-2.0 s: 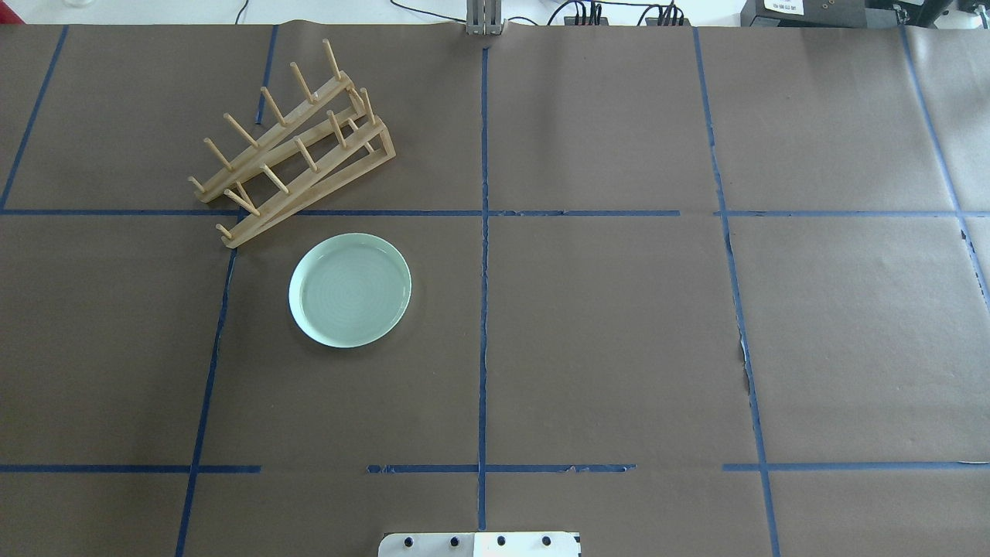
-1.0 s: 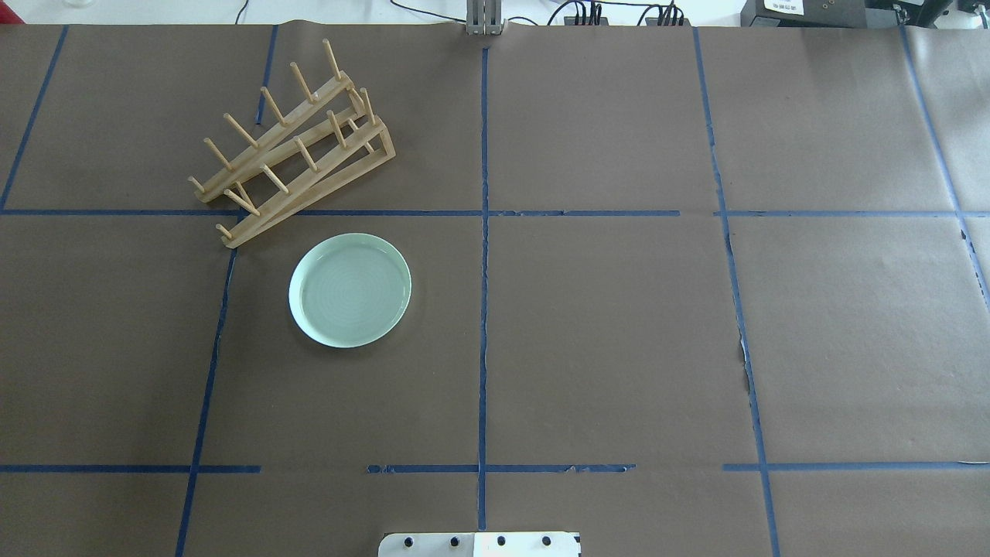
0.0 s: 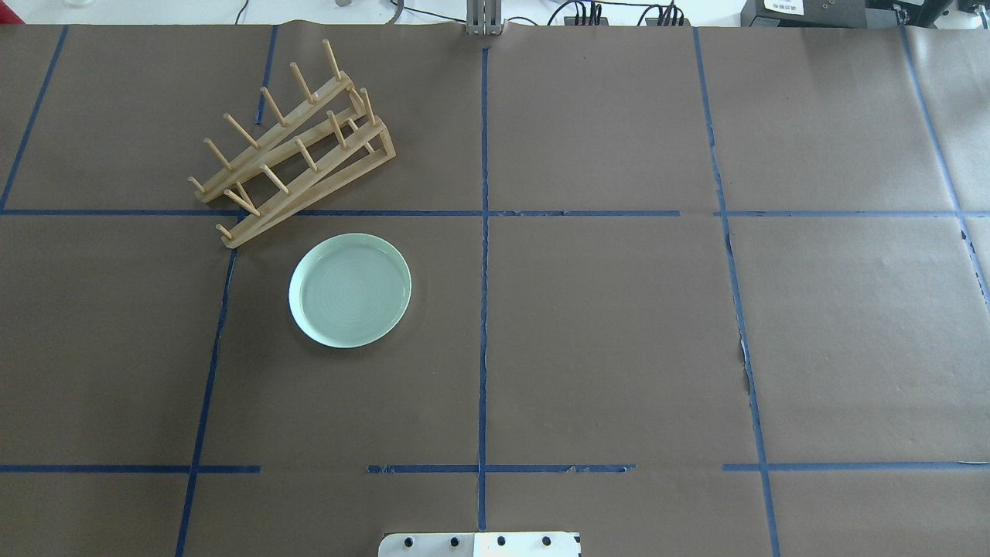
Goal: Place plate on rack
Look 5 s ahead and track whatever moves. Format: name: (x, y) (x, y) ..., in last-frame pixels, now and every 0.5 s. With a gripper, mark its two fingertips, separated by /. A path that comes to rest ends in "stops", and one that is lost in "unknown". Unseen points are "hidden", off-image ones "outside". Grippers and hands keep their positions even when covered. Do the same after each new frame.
pale green plate: (350, 289) (350, 289) (350, 289) (350, 289) (350, 289) (349, 289) (348, 289) (345, 281) (333, 222) (319, 133) (307, 59)
robot's left gripper: outside outside/(56, 201) (228, 254)/(291, 240) (336, 288)/(395, 278) (373, 280)/(425, 273) (384, 281)/(429, 276) (392, 284)/(418, 282) (406, 279)/(408, 279) (393, 201)/(395, 201) (363, 71)/(364, 70) outside

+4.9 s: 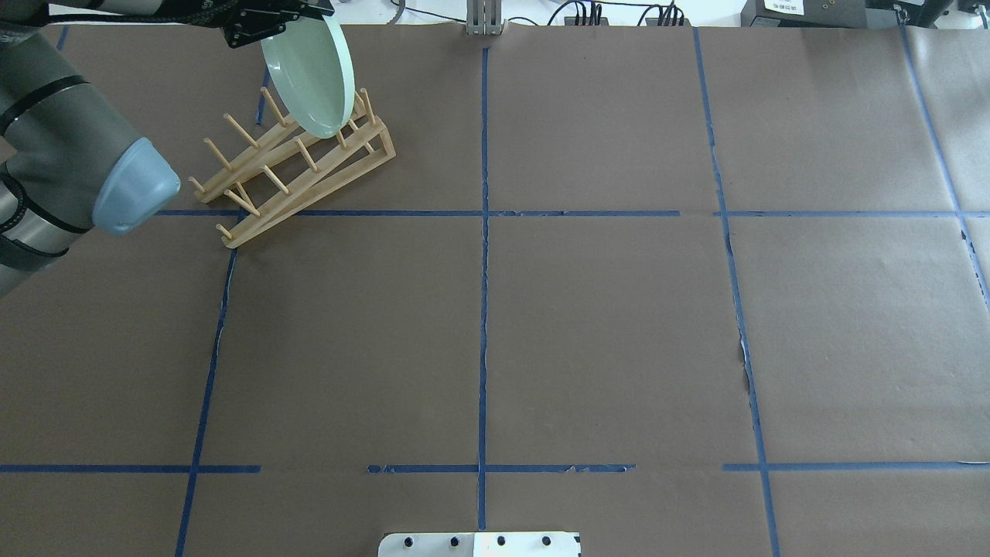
pale green plate: (308, 68) (303, 37) (300, 16) (300, 17) (312, 36) (321, 54) (334, 77) stops
robot's left gripper: (330, 13)/(331, 11) outside outside outside outside (325, 23)/(325, 21) (333, 43)/(334, 42) (327, 50)/(335, 34) (270, 45)/(303, 2) (100, 49)/(160, 33) outside

